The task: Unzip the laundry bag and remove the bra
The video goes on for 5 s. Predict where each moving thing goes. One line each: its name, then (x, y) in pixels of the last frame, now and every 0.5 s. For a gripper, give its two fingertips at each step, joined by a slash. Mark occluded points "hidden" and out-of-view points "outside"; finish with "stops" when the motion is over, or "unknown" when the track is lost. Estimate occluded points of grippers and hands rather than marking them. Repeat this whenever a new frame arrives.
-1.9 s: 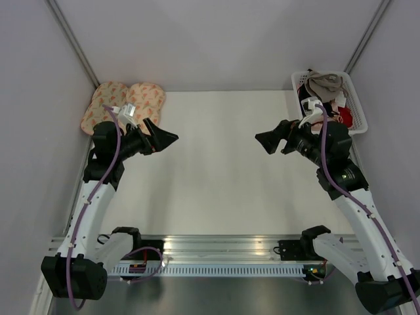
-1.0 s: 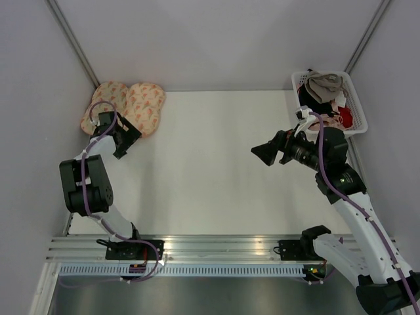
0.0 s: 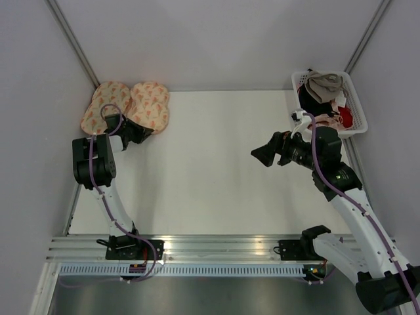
peach patterned laundry bag: (149, 108) (203, 129) (236, 169) (236, 173) (236, 173) (234, 175) (226, 183) (225, 185) (228, 185) (232, 186) (227, 181)
robot's left gripper: (153, 131)/(153, 131) (184, 131)/(184, 131) (200, 178)/(209, 175) (187, 157)/(206, 157) (198, 195)/(209, 191) (199, 197)/(209, 192) (201, 206)/(211, 199) (219, 227)/(232, 219) (224, 217)/(235, 204) (223, 206)/(232, 191) (218, 181)/(218, 181)
robot's right gripper: (252, 152)/(268, 146) (260, 148)/(278, 144) (262, 148)/(282, 150) (268, 155)/(288, 157) (266, 170)/(286, 175) (265, 179)/(267, 180) (254, 191)/(254, 191) (251, 187)/(251, 187) (250, 186)/(250, 186) (251, 192)/(251, 192) (248, 189)/(251, 195)

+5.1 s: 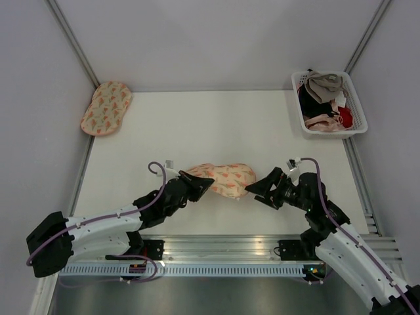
peach patterned laundry bag: (225, 179) (223, 176) (227, 173) (228, 172) (231, 173) (233, 175) (236, 167) (237, 166) (234, 170) (233, 172) (222, 169)
robot's left gripper: (213, 179)/(213, 179) (211, 178)/(211, 178) (217, 171)/(217, 171) (218, 172)/(218, 172) (217, 175)/(217, 175) (217, 172)/(217, 172) (214, 154)/(225, 159) (198, 186)/(210, 182) (206, 207)/(217, 196) (214, 189)/(216, 186) (198, 180)/(198, 180)
robot's right gripper: (246, 188)/(254, 196) (249, 195)/(260, 195) (237, 201)/(250, 196) (236, 193)/(237, 192) (244, 190)/(244, 190) (254, 190)/(254, 190) (256, 187)/(256, 187) (243, 195)/(243, 195) (218, 209)/(218, 209) (216, 212)/(216, 212) (231, 208)/(231, 208)

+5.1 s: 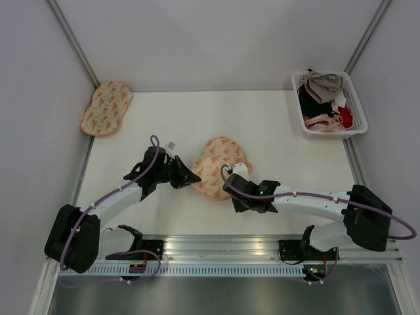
peach patterned laundry bag: (220, 169) (225, 171) (221, 181) (215, 191) (213, 181) (211, 181) (211, 180) (210, 178) (215, 165) (219, 157) (213, 157)
robot's left gripper: (200, 180)/(200, 180) (200, 178)/(214, 173) (190, 193)/(203, 184) (192, 206)/(202, 191) (186, 209)/(193, 192) (186, 209)/(193, 190) (191, 187)/(191, 187) (186, 179)/(186, 179) (189, 150)/(190, 150) (183, 154)/(197, 144) (204, 186)/(215, 174)
robot's right gripper: (237, 203)/(237, 203) (250, 186)/(250, 186) (220, 203)/(220, 203) (208, 210)/(208, 210) (210, 199)/(210, 199) (204, 199)/(204, 199) (207, 204)/(207, 204) (221, 203)/(221, 203) (248, 193)/(248, 193) (246, 191)/(246, 191) (224, 196)/(224, 196)

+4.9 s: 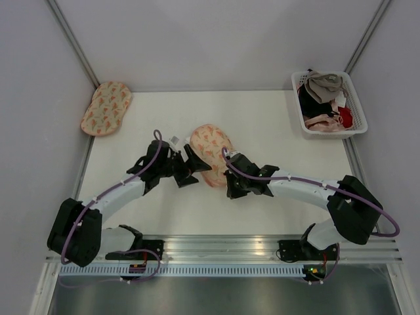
peach patterned laundry bag: (214, 156) (210, 159) (211, 160) (216, 162) (220, 166) (220, 166) (219, 165) (218, 164) (226, 163) (240, 162) (240, 162)
white bra: (213, 156) (209, 159) (210, 160) (214, 161) hidden hidden hidden (217, 164) (219, 164) (220, 164) (224, 161)
robot's left gripper: (198, 179)/(210, 167) (207, 193)/(218, 179) (210, 182)/(210, 181) (211, 182)/(212, 181) (213, 191)/(219, 188) (190, 183)/(206, 177) (173, 187)/(188, 178) (171, 190)/(186, 181) (172, 191)/(187, 182) (174, 193)/(189, 184) (175, 192)/(189, 185)
robot's right gripper: (228, 195)/(228, 195) (215, 200)/(215, 200) (220, 202)/(220, 202) (249, 193)/(249, 193) (254, 180)/(259, 179) (235, 176)/(250, 170) (209, 203)/(219, 194) (218, 192)/(218, 192) (260, 153)/(260, 153) (257, 155)/(277, 158) (228, 158)/(242, 158)

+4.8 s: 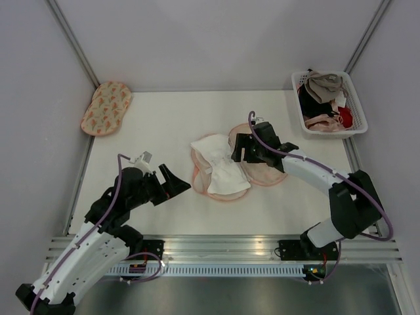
peach patterned laundry bag: (240, 162) (240, 162) (240, 162) (240, 162) (240, 162) (240, 162) (240, 162) (240, 162) (241, 160) (227, 164) (223, 171)
white bra: (220, 164) (229, 157) (237, 149) (269, 125) (305, 113) (327, 105) stops
robot's left gripper: (175, 193)/(189, 185) (175, 193)/(189, 185) (175, 193)/(189, 185) (174, 193)/(189, 185) (173, 193)/(188, 185) (174, 194)/(189, 186) (175, 196)/(189, 189) (175, 196)/(189, 189) (167, 194)/(181, 187) (152, 194)/(165, 187) (148, 197)/(161, 189)
robot's right gripper: (233, 157)/(249, 157) (223, 161)/(228, 161) (234, 136)/(234, 136) (336, 70)/(336, 70) (321, 105)/(333, 119) (303, 101)/(324, 113) (278, 168)/(293, 182) (278, 170)/(281, 174) (285, 161)/(285, 161) (230, 171)/(230, 171) (214, 205)/(230, 187)

